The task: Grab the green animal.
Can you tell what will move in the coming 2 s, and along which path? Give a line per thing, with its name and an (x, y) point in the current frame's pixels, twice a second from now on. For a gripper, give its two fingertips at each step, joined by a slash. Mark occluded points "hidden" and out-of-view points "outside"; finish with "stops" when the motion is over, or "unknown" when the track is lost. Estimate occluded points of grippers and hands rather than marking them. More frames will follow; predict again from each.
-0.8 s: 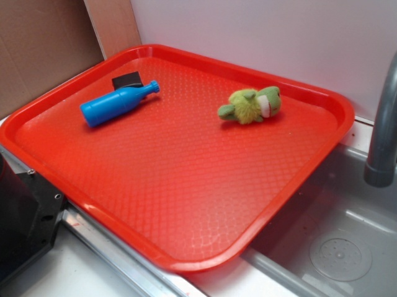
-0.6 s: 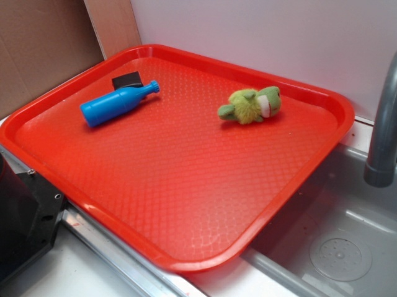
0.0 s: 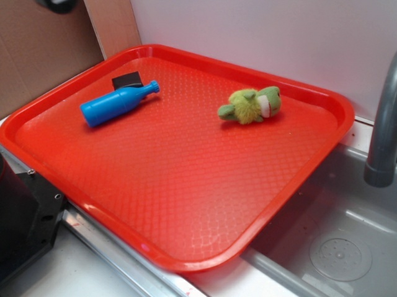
robot's right gripper: outside/(65, 7) (123, 19)/(153, 34) (197, 56)/(222, 74) (232, 93)/(255, 115) (241, 110)/(258, 126)

